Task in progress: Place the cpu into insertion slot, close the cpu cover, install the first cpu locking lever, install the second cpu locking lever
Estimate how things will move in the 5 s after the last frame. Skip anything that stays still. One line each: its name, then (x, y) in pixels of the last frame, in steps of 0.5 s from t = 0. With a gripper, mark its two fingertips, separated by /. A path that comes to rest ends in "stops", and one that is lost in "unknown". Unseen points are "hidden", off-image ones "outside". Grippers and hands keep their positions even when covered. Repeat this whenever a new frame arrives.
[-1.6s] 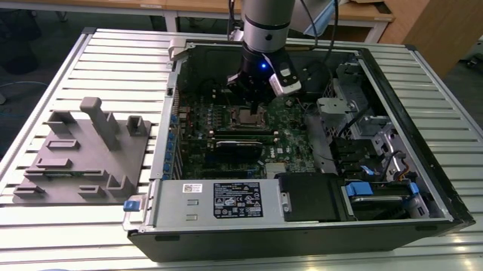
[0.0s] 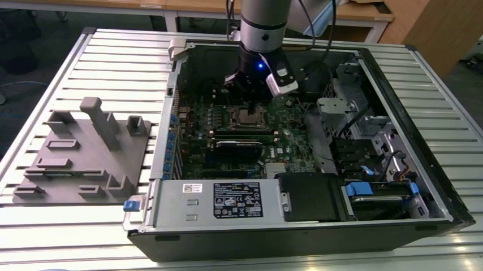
gripper: (250, 113)/(250, 113) (248, 113)/(247, 113) (244, 113)/(244, 113) (243, 113)/(243, 113) (243, 113)/(242, 113) (241, 113)/(241, 113) stops

